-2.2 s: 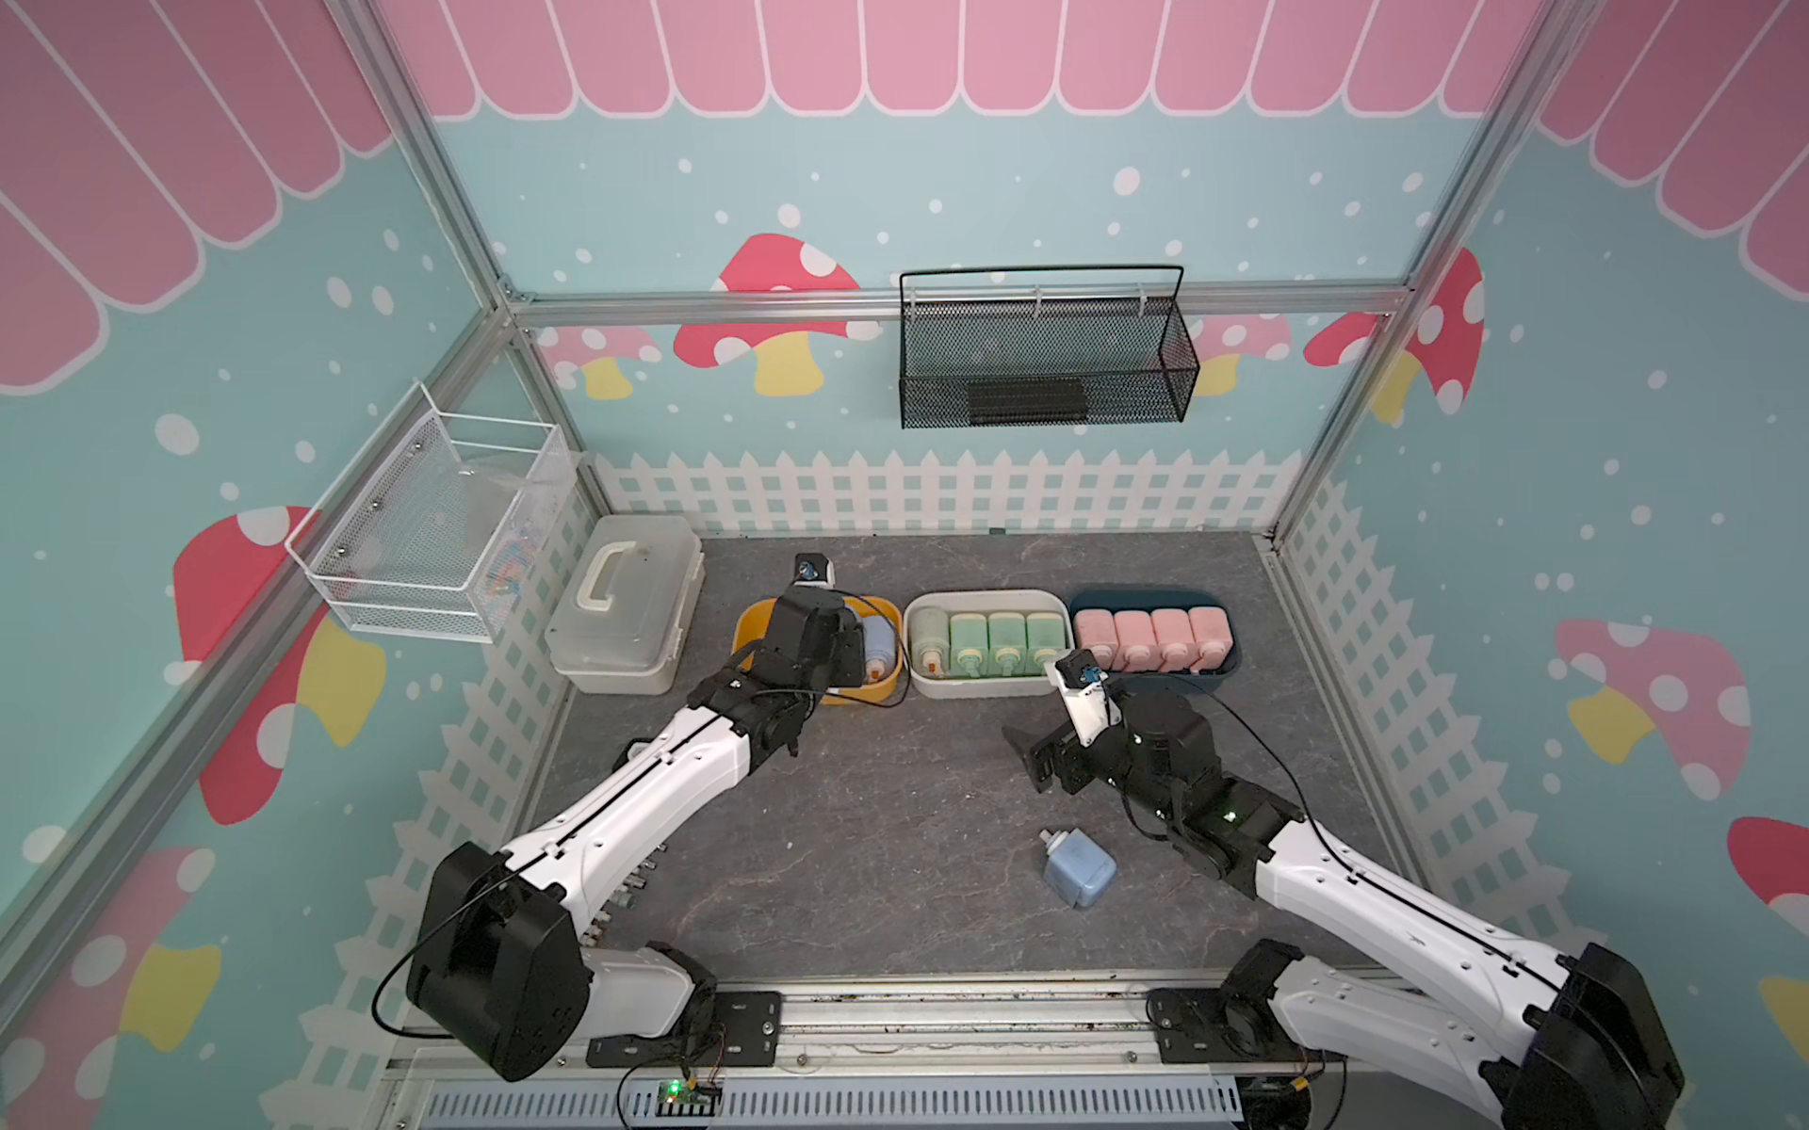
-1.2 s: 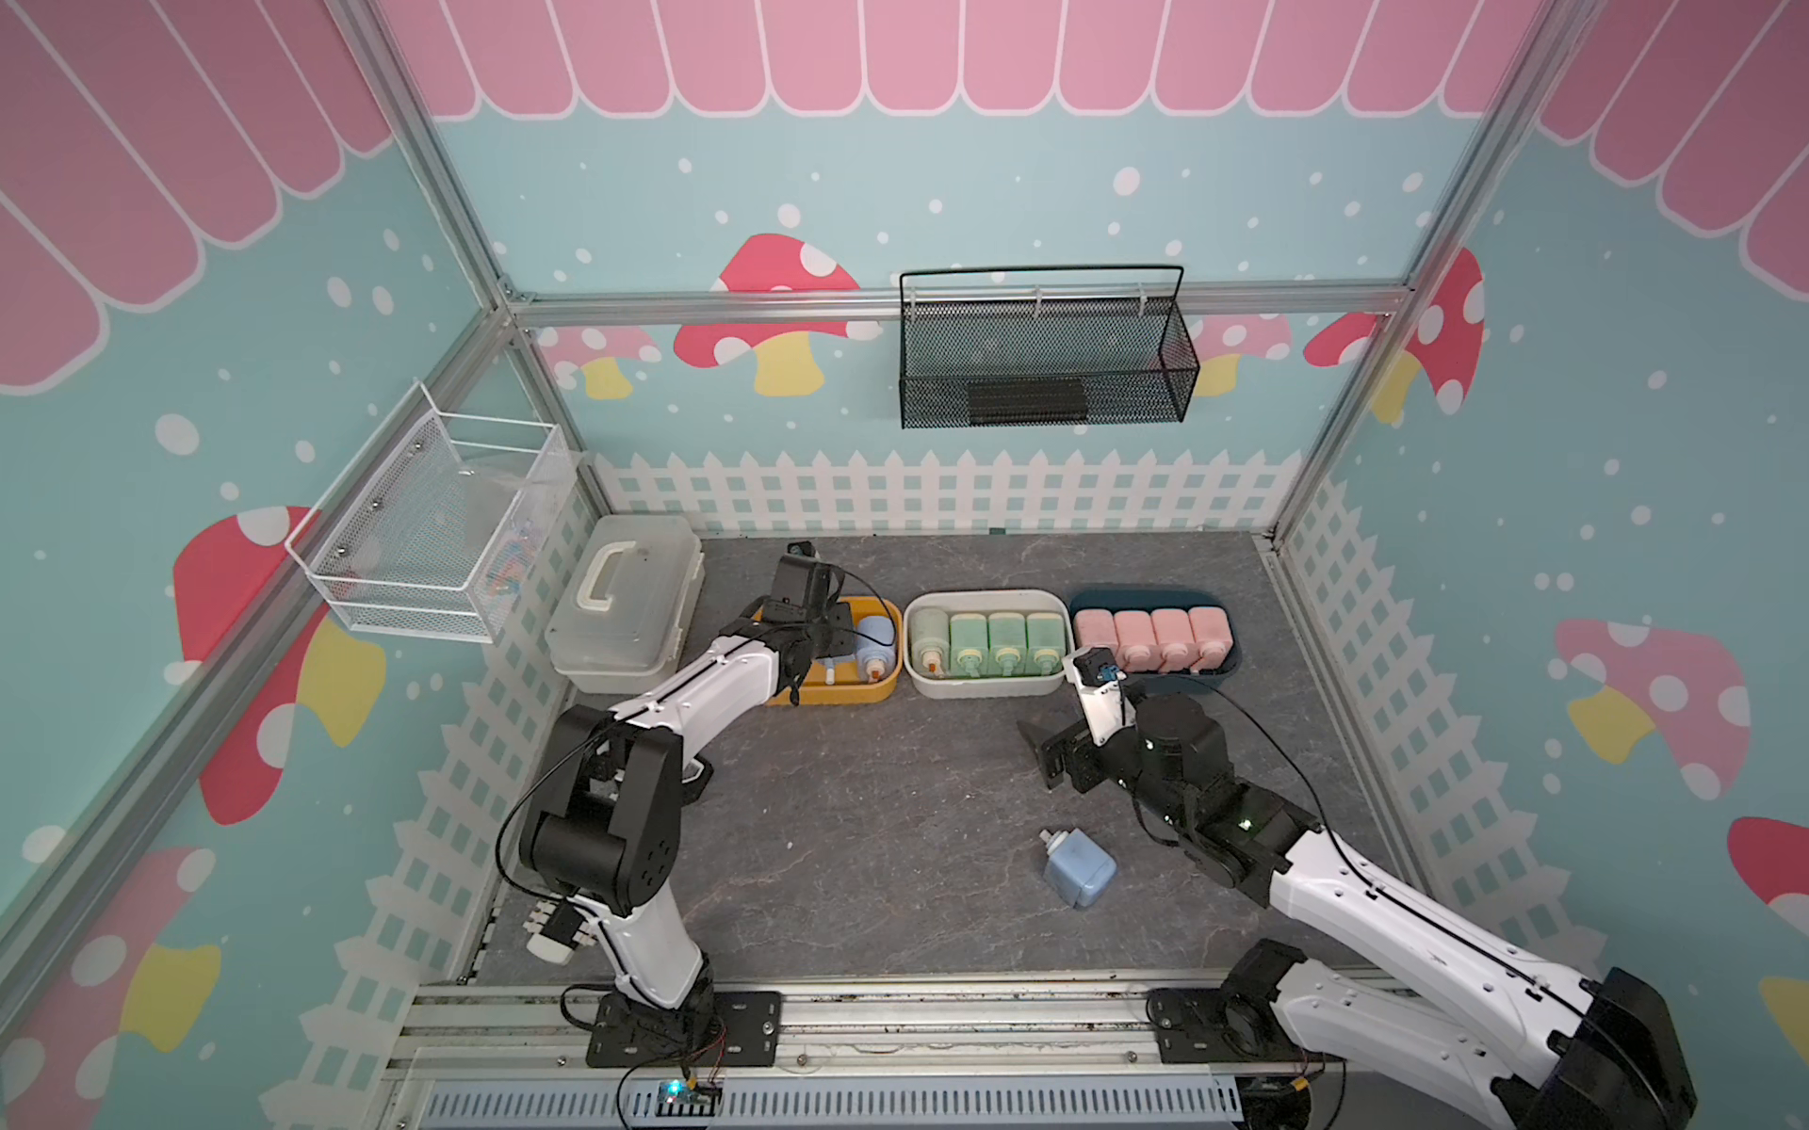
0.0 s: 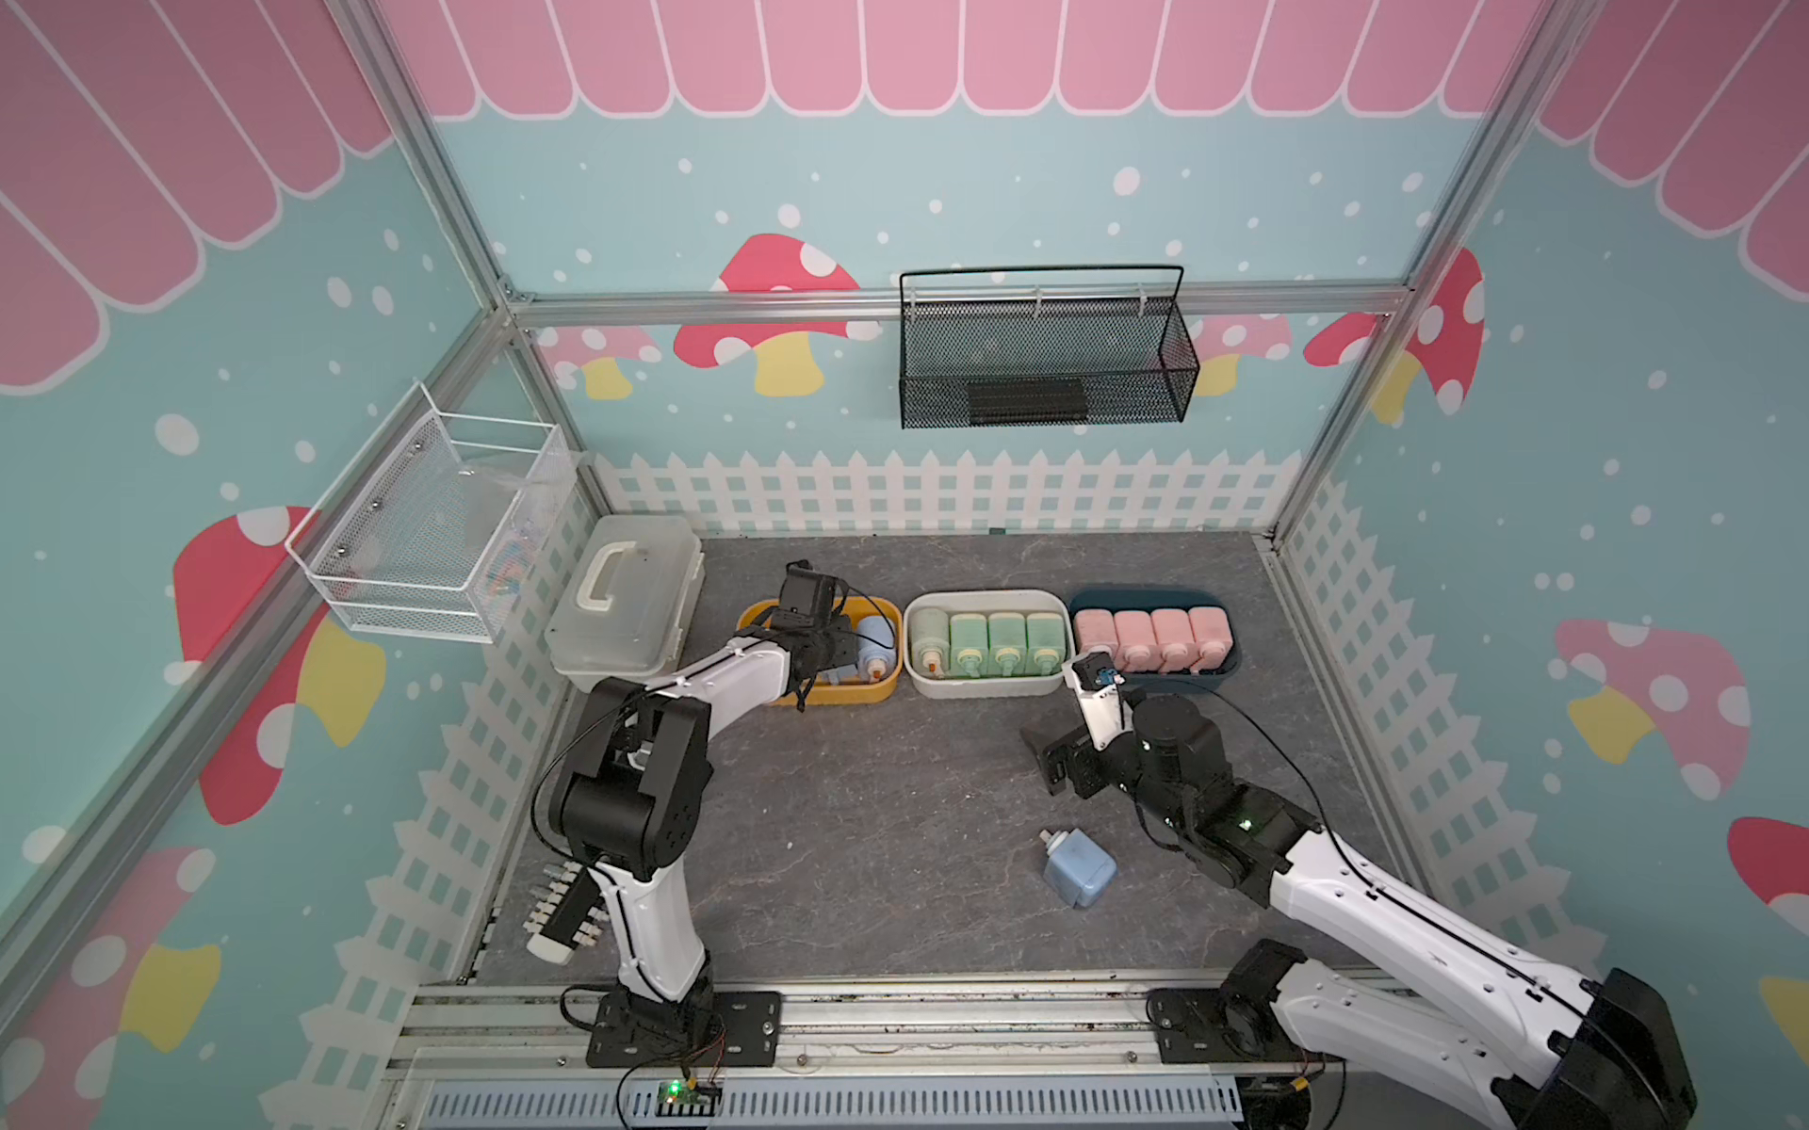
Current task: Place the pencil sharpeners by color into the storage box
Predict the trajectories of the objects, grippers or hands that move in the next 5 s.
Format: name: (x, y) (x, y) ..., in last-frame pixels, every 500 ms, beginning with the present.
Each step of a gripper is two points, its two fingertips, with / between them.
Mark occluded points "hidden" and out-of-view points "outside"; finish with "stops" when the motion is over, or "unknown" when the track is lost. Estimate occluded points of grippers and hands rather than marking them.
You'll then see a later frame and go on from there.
robot's left gripper: (815, 645)/(848, 638) (816, 645)/(850, 639) (816, 645)/(851, 639) (807, 638)/(861, 625) (811, 634)/(866, 614) (819, 644)/(872, 624) (801, 629)/(861, 619) (849, 629)/(916, 636) (885, 634)/(951, 658) (933, 661)/(990, 706) (1003, 727)/(1037, 796)
robot's right gripper: (1023, 730)/(1087, 694) (1023, 731)/(1086, 694) (1021, 732)/(1085, 696) (1019, 731)/(1082, 696) (1018, 731)/(1082, 695) (1024, 734)/(1088, 699) (1044, 781)/(1107, 747) (1055, 852)/(1114, 821) (1058, 878)/(1113, 853) (1073, 888)/(1133, 868) (1103, 879)/(1171, 867)

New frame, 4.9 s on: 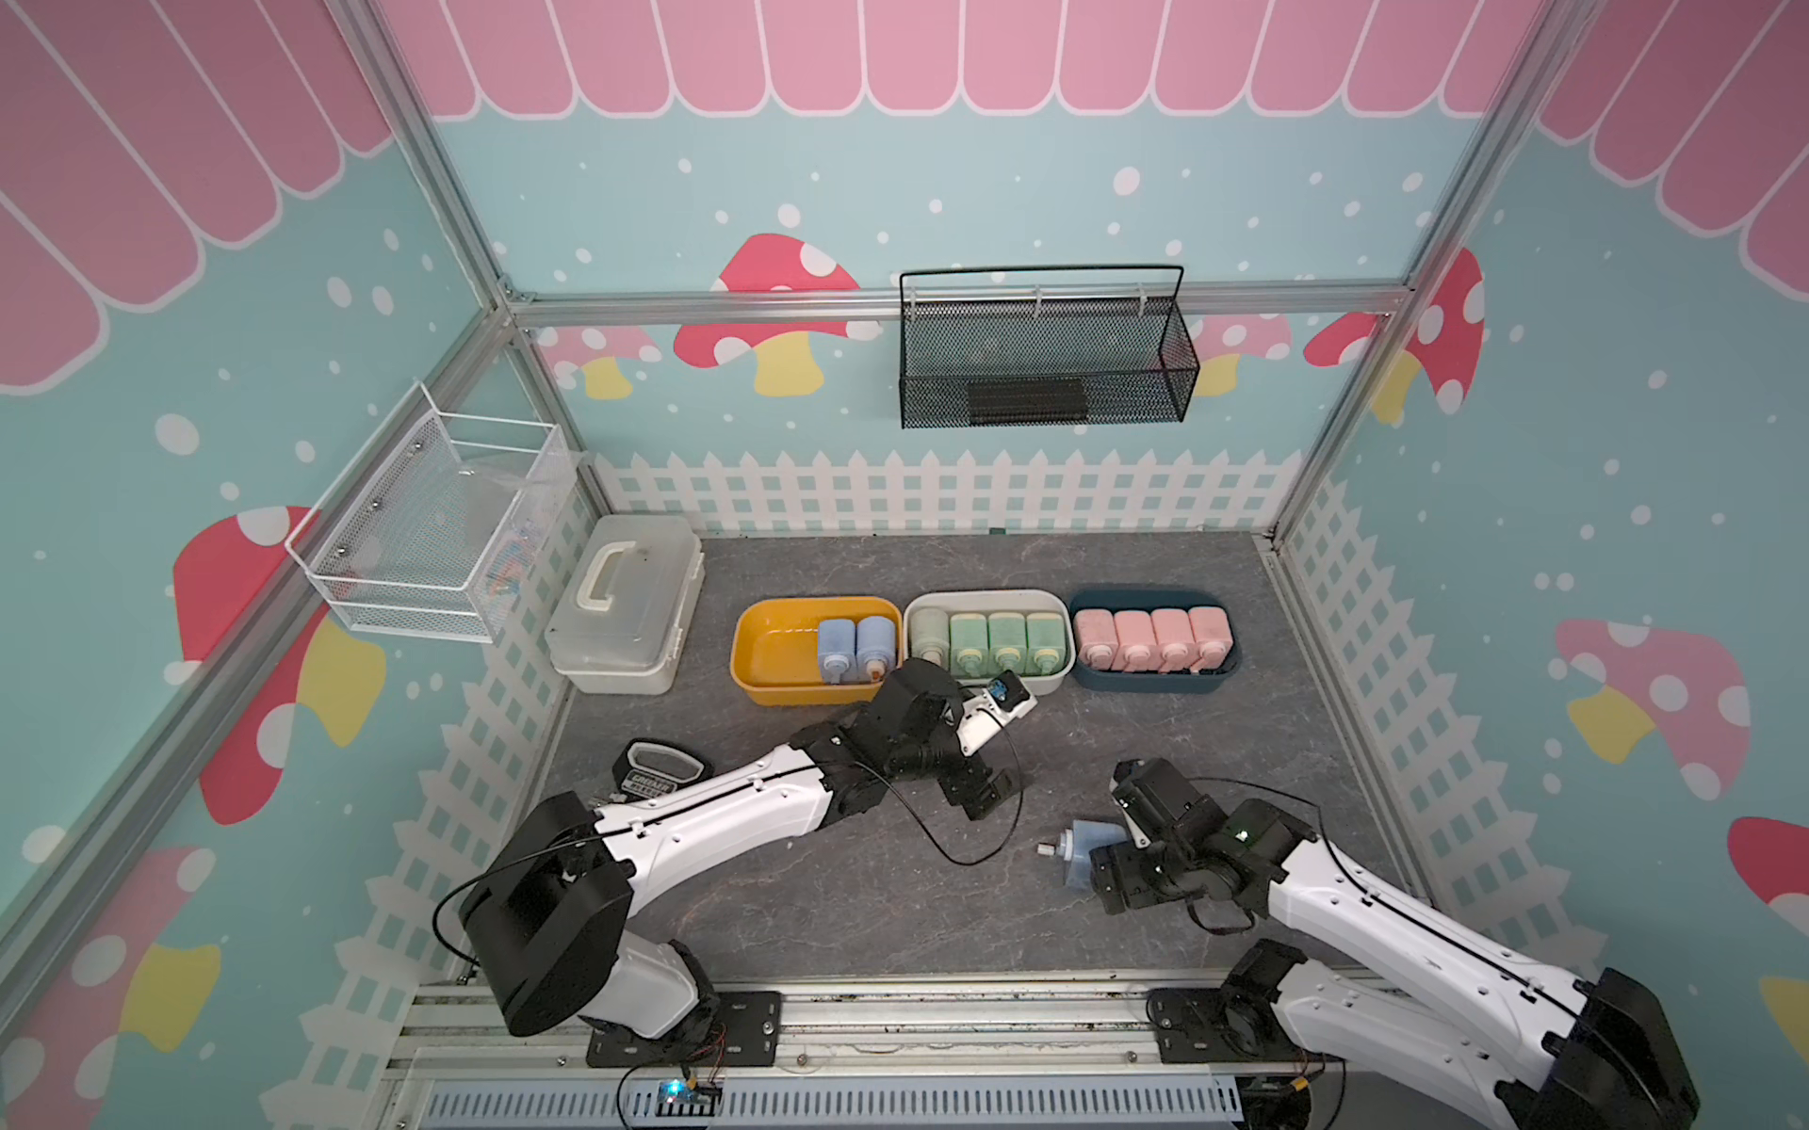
blue pencil sharpener: (1091, 853) (1094, 850) (1102, 853) (1105, 845) (1103, 845) (1021, 763) (870, 667) (804, 641) stops
robot's left gripper: (993, 717)/(1030, 783) (1028, 748)/(1059, 819) (1049, 770)/(1086, 842) (1089, 806)/(1122, 874) (1093, 820)/(1116, 871) (1047, 803)/(1067, 835) (823, 632)/(860, 636) (766, 623)/(800, 619) (783, 632)/(815, 628) (783, 639)/(815, 634) (773, 652)/(819, 645)
robot's right gripper: (1096, 882)/(1162, 868) (1108, 869)/(1180, 859) (1116, 848)/(1188, 848) (1139, 817)/(1214, 832) (1149, 817)/(1227, 832) (1161, 796)/(1242, 811) (1152, 728)/(1238, 721) (1204, 713)/(1289, 719) (1164, 715)/(1238, 708) (1134, 688)/(1200, 671) (1130, 686)/(1196, 669)

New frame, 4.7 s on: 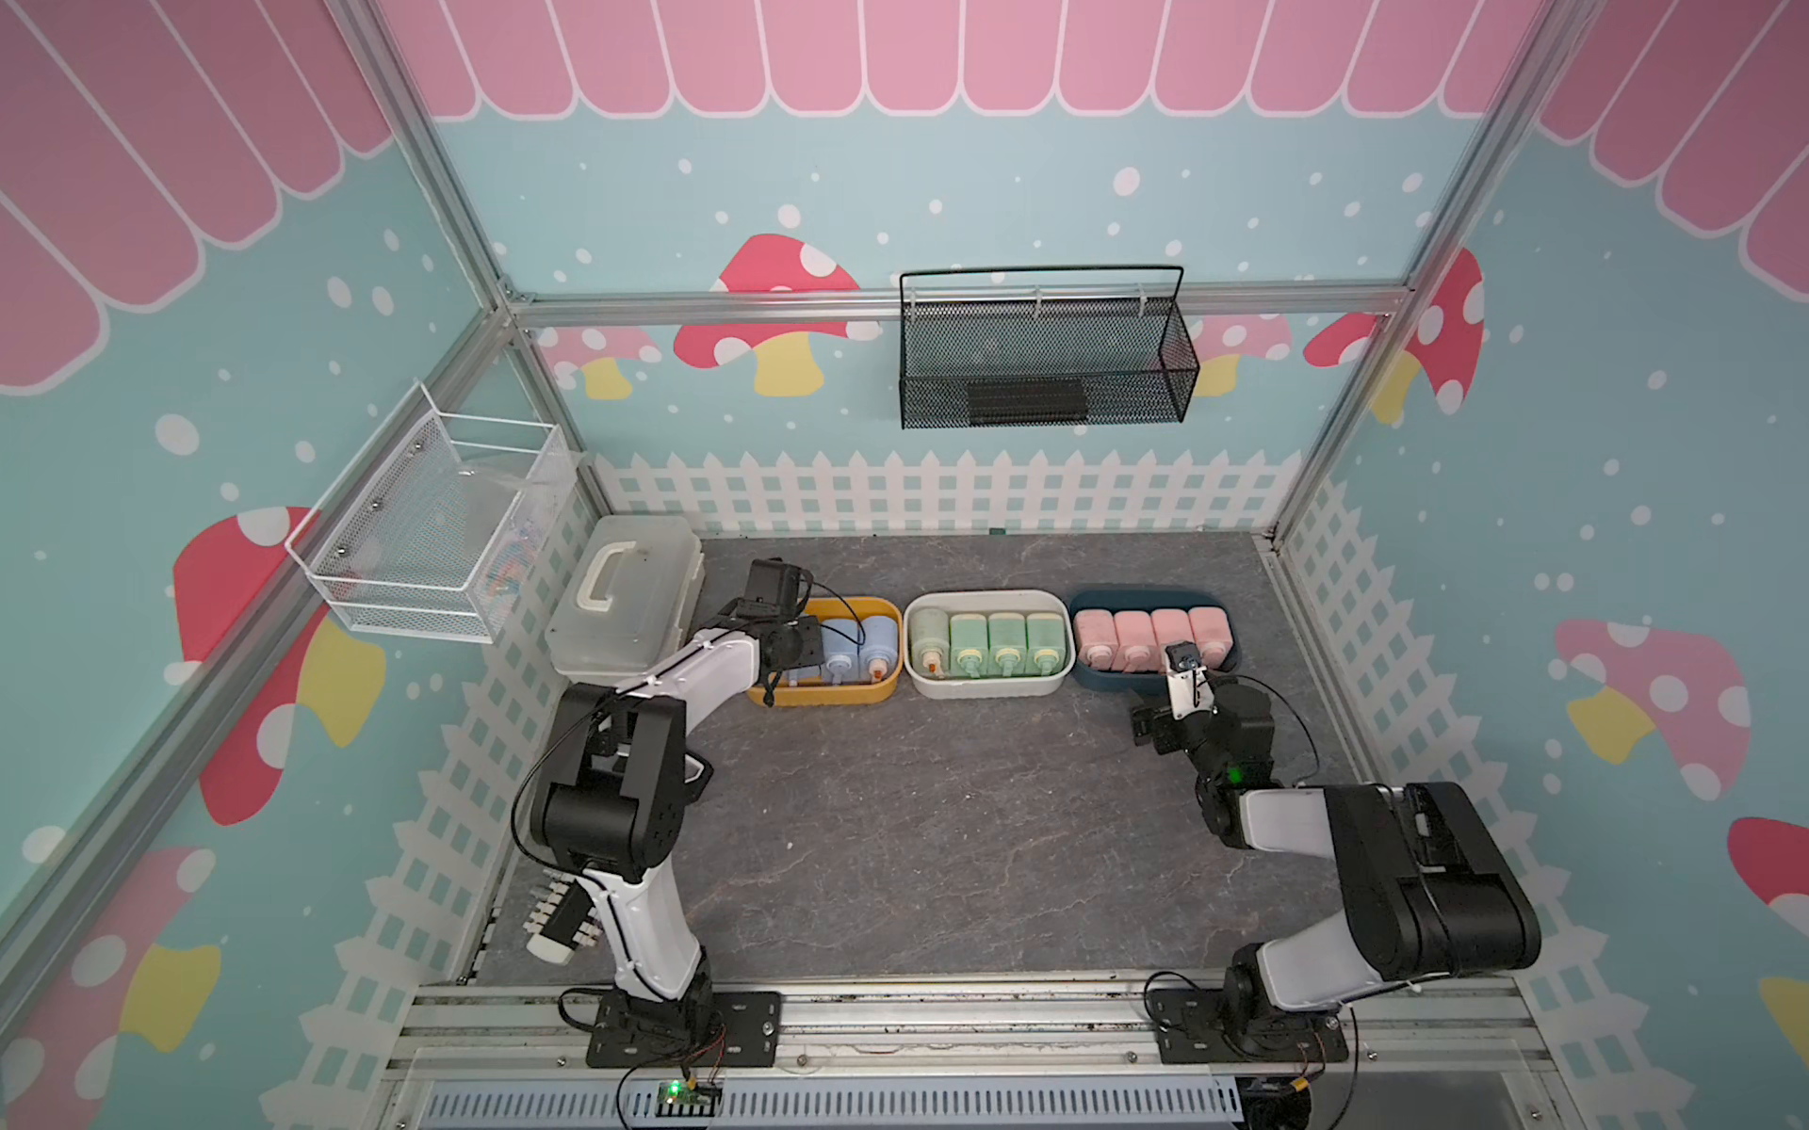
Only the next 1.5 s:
robot's left gripper: (782, 647)/(815, 641) (764, 643)/(819, 635) (699, 688)/(768, 680) (706, 682)/(773, 679)

